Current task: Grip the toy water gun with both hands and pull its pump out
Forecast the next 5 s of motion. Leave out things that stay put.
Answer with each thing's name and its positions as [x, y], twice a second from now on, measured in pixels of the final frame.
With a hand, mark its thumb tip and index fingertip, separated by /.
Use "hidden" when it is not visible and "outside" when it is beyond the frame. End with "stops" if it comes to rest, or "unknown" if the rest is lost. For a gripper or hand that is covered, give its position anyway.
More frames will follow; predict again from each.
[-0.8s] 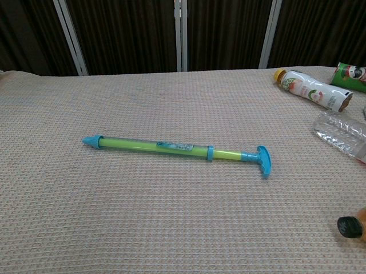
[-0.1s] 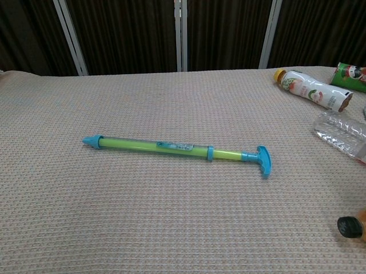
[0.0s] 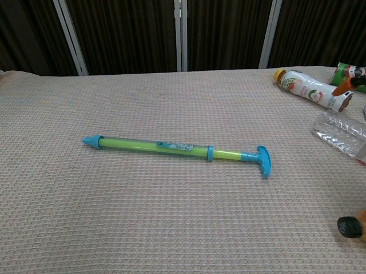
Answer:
green and blue toy water gun: [176, 150] [176, 150] [176, 150] [176, 150] [175, 153] [177, 156] [180, 155] [183, 154] [184, 153] [187, 146] [188, 135]
left robot hand: outside outside outside outside outside outside [75, 158]/[92, 129] [106, 164]/[118, 144] [113, 165]/[124, 149] [107, 156]/[115, 144] [81, 148]/[88, 136]
right robot hand: [365, 134]/[333, 94] [267, 159]/[256, 138] [254, 160]/[247, 144] [249, 163]/[244, 150] [250, 163]/[247, 153] [254, 162]/[252, 153] [258, 160]/[256, 151] [261, 158]/[258, 149] [263, 156]/[260, 146] [272, 148]/[270, 138] [294, 133]/[293, 124]

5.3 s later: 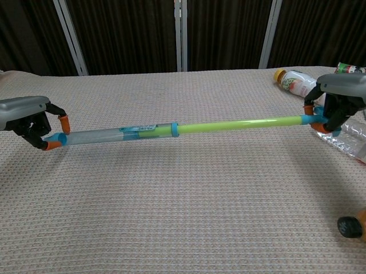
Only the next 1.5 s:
green and blue toy water gun: [188, 129] [187, 130] [181, 151] [181, 151]
left robot hand: [61, 144]/[67, 133] [44, 143]/[53, 127] [32, 135]/[48, 97] [0, 108]/[4, 56]
right robot hand: [312, 125]/[309, 116] [327, 124]/[320, 106] [334, 136]/[311, 80] [357, 118]/[333, 53]

